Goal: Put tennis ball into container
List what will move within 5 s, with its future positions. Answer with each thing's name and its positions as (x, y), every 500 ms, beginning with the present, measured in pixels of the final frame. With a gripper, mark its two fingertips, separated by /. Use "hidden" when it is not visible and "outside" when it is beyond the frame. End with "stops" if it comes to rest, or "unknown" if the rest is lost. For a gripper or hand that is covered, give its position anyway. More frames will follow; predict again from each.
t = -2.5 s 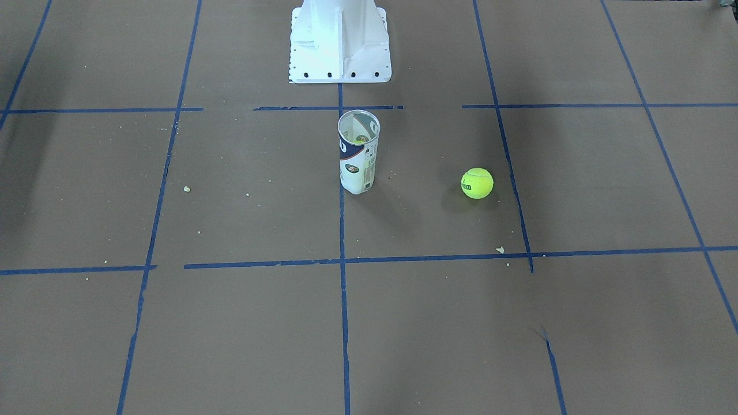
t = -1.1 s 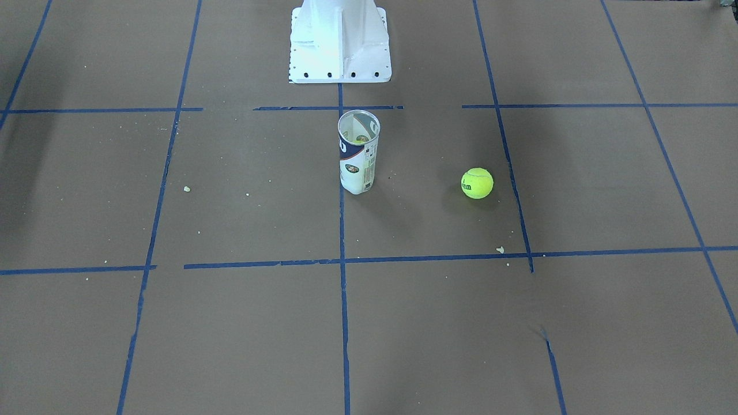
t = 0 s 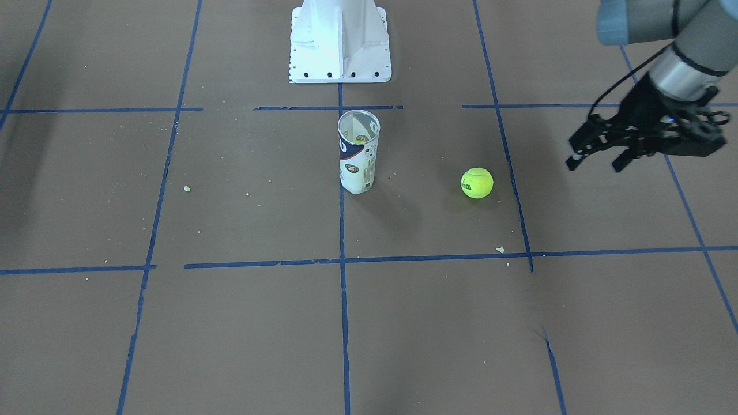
yellow-green tennis ball: (477, 183) (477, 183) (477, 183) (477, 183) (477, 183) (485, 166) (495, 144) (482, 121) (448, 100) (416, 104) (384, 108)
robot's left gripper: (588, 173)/(545, 174) (525, 185)/(484, 187) (509, 188)/(470, 192) (502, 191)/(465, 194) (498, 189)/(462, 193) (489, 189)/(464, 191) (496, 163)/(469, 165) (504, 131)/(474, 135) (459, 114)/(429, 122) (404, 120)/(373, 129) (378, 126)/(348, 137)

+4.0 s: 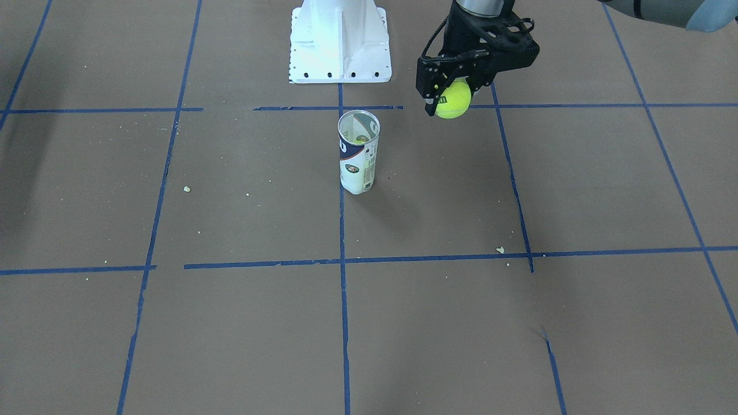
yellow-green tennis ball: (451, 99) (419, 103) (387, 107) (361, 110) (360, 111) (359, 135) stops
robot's left gripper: (464, 115)/(434, 122) (408, 119)/(378, 128) (379, 126)/(349, 137) (375, 124)/(345, 134) (378, 120)/(341, 133) (387, 116)/(343, 129) (489, 123)/(439, 127) (711, 158)/(647, 156) outside outside outside

